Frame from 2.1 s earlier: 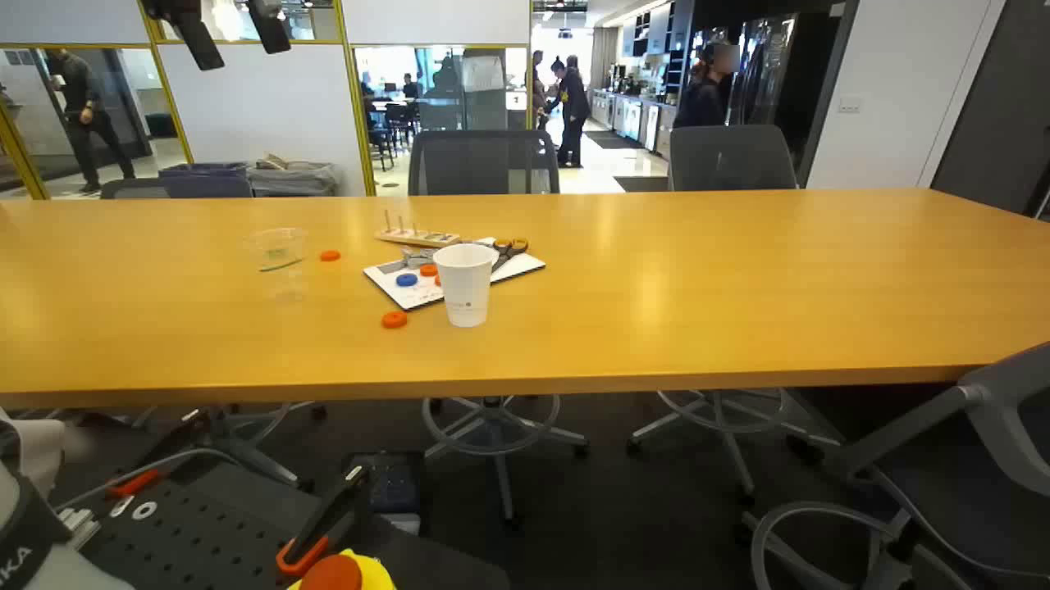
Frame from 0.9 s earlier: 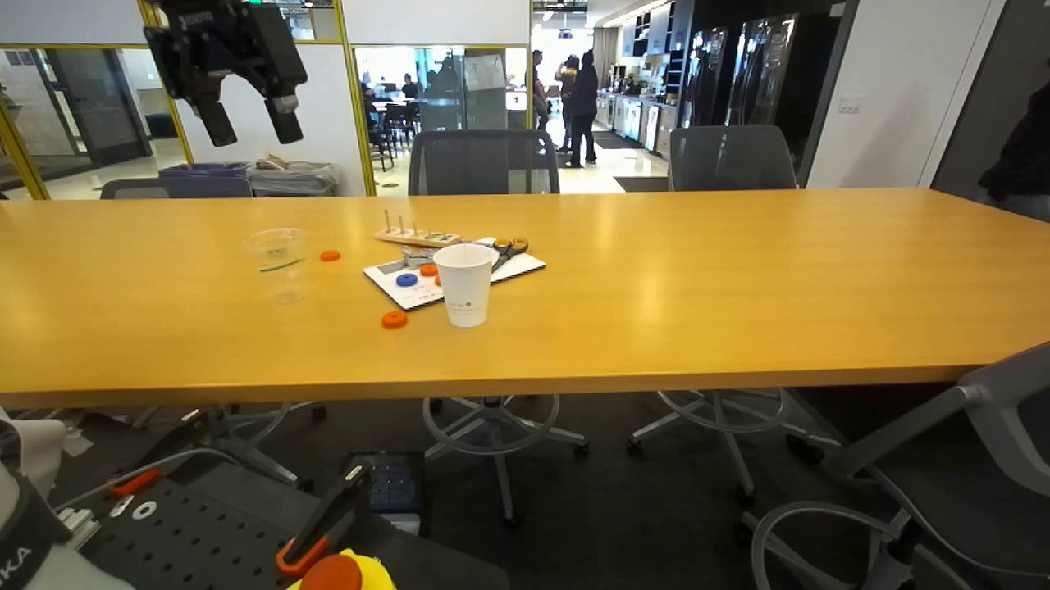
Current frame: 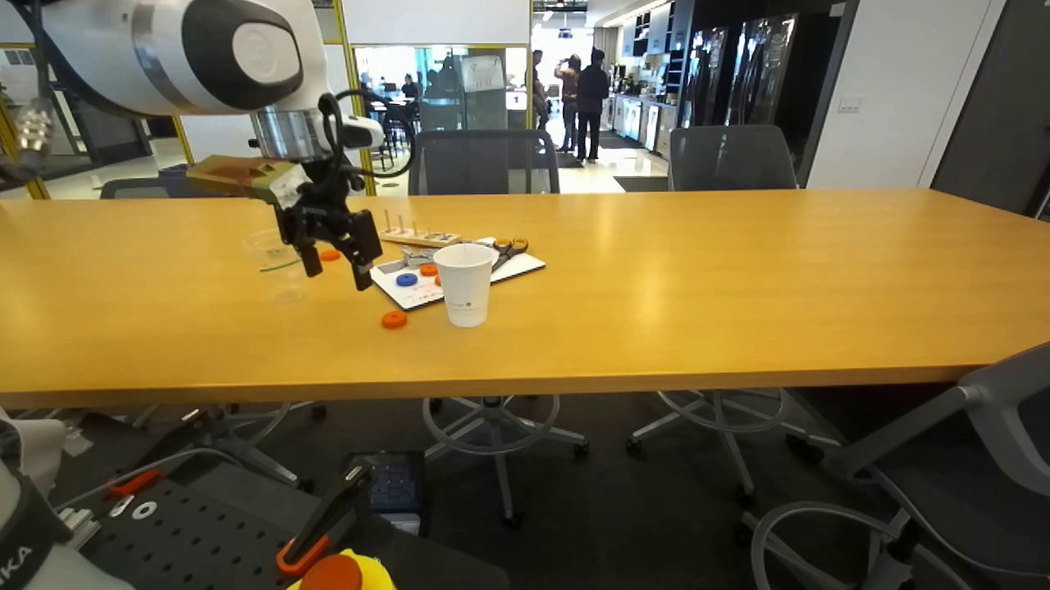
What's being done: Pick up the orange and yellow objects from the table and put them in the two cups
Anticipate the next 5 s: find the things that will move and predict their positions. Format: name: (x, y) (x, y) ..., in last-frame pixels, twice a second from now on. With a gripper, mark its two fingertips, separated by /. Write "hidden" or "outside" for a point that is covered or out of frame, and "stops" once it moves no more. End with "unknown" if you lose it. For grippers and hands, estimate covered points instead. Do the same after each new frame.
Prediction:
orange disc: (394, 320) (394, 320) (394, 320) (394, 320) (394, 320) (383, 313) (388, 250) (429, 215) (451, 231) (458, 243) hidden
gripper: (364, 285)/(317, 274) (391, 320)/(346, 307) (412, 324)/(370, 311) (416, 329)/(375, 315) (411, 329)/(382, 319) (399, 324)/(380, 318) (390, 257)/(369, 251) (447, 213)/(426, 210) (463, 237)/(443, 234) (474, 248)/(455, 244) (479, 233)/(440, 227)

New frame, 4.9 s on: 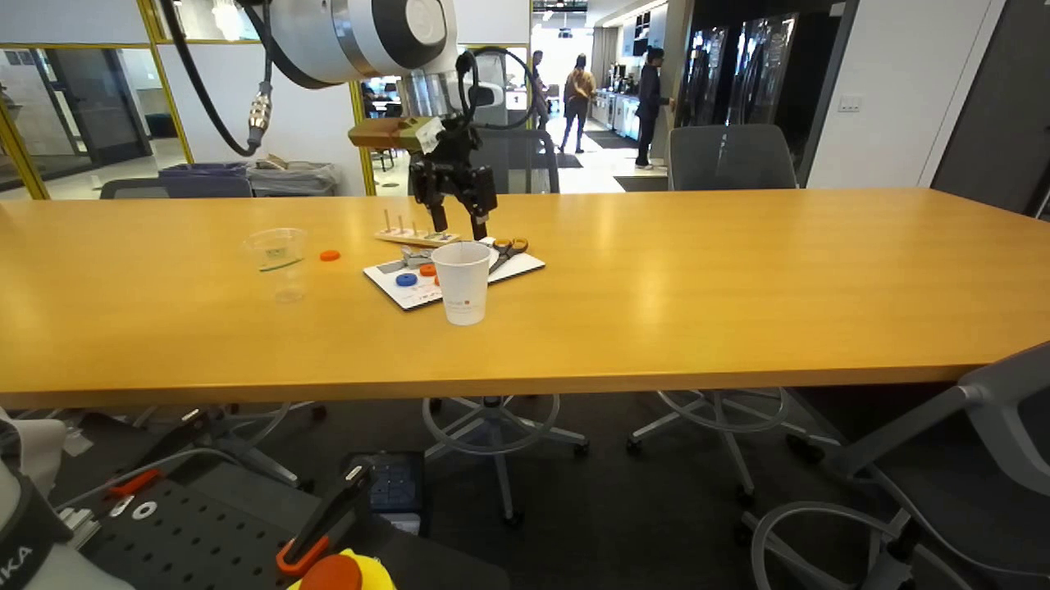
orange disc: (445, 280) (445, 280) (445, 280) (445, 280) (445, 280) (445, 280) (445, 280) (445, 280) hidden hidden (463, 216)
gripper: (480, 239)/(444, 232) (451, 210)/(403, 209) (449, 229)/(396, 233) (464, 258)/(415, 267) (471, 266)/(426, 277) (471, 272)/(427, 283) (471, 271)/(427, 282) (467, 274)/(424, 285) (465, 278)/(434, 286) (462, 277)/(443, 282) (468, 233)/(446, 237)

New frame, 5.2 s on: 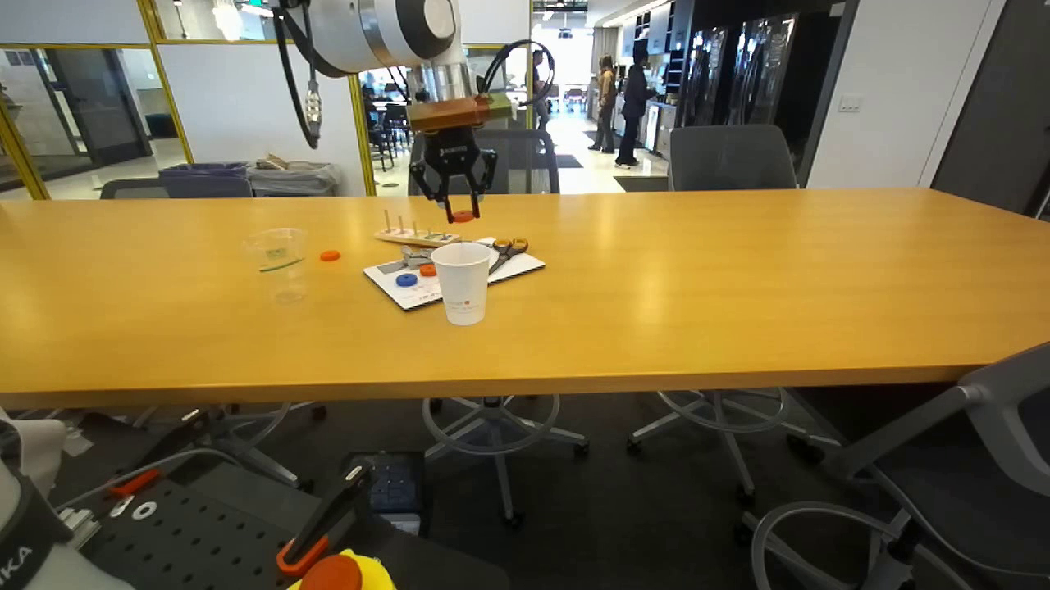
orange disc: (463, 216) (463, 220) (459, 238) hidden hidden hidden hidden hidden hidden hidden hidden
gripper: (476, 217)/(453, 222) (480, 220)/(455, 225) (474, 240)/(448, 244) (478, 248)/(433, 252) (460, 218)/(406, 219) (420, 240)/(373, 237) (404, 272)/(362, 266) (413, 276)/(373, 270) (427, 283)/(389, 277) stops

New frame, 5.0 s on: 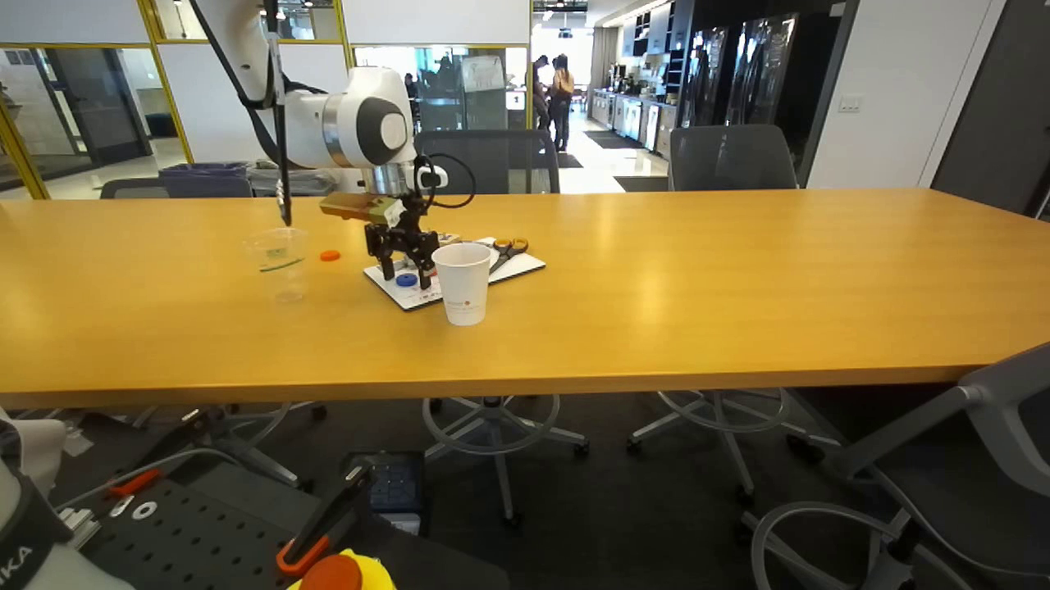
blue disc: (407, 280) (405, 280) (394, 265) (349, 225) (272, 210) (262, 227) (270, 245) (281, 269) (292, 293) stops
gripper: (426, 287)/(391, 279) (417, 284)/(400, 280) (412, 271)/(395, 268) (364, 223)/(344, 220) (290, 214)/(268, 210) (278, 234)/(256, 229) (283, 240)/(262, 235) (302, 234)/(266, 228) (316, 191)/(267, 194) (313, 211)/(264, 217) (336, 232)/(289, 238)

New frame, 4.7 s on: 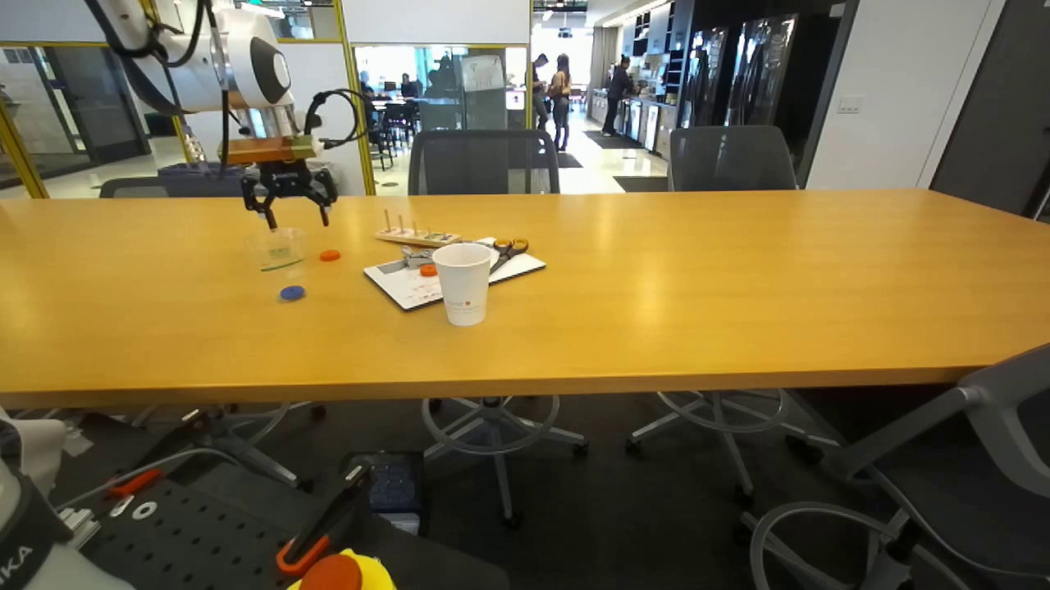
orange disc: (330, 256) (330, 256) (330, 256) (330, 256) (333, 252) (351, 235) (397, 188) (451, 181) (463, 209) (451, 228) (456, 235)
gripper: (325, 224)/(277, 230) (341, 236)/(296, 243) (348, 247)/(304, 253) (351, 254)/(310, 260) (344, 254)/(325, 257) (364, 234)/(345, 237) (411, 185)/(390, 188) (470, 180)/(447, 183) (480, 214)/(456, 214) (469, 232)/(446, 229) (472, 239)/(450, 236)

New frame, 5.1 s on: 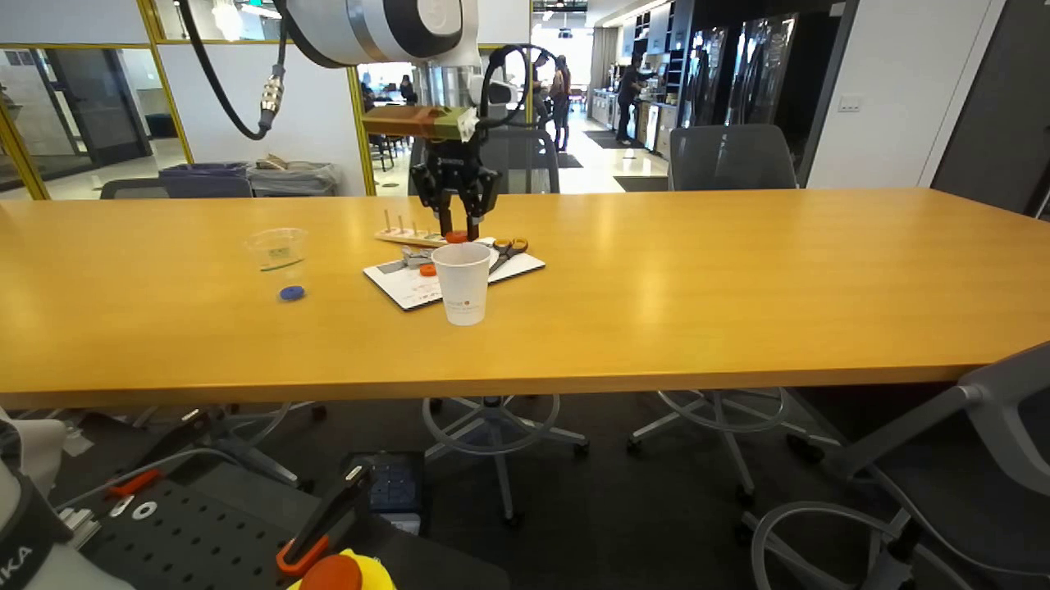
orange disc: (430, 270) (430, 270) (430, 270) (430, 270) (430, 270) (430, 270) (432, 263) (435, 253) (442, 245) (451, 240) (458, 236)
gripper: (474, 239)/(449, 236) (482, 228)/(433, 222) (447, 234)/(395, 235) (453, 262)/(403, 266) (458, 271)/(412, 275) (458, 267)/(413, 272) (447, 270)/(424, 272) (447, 265)/(427, 266) (457, 217)/(434, 217) (471, 219)/(447, 218) (473, 243)/(448, 241)

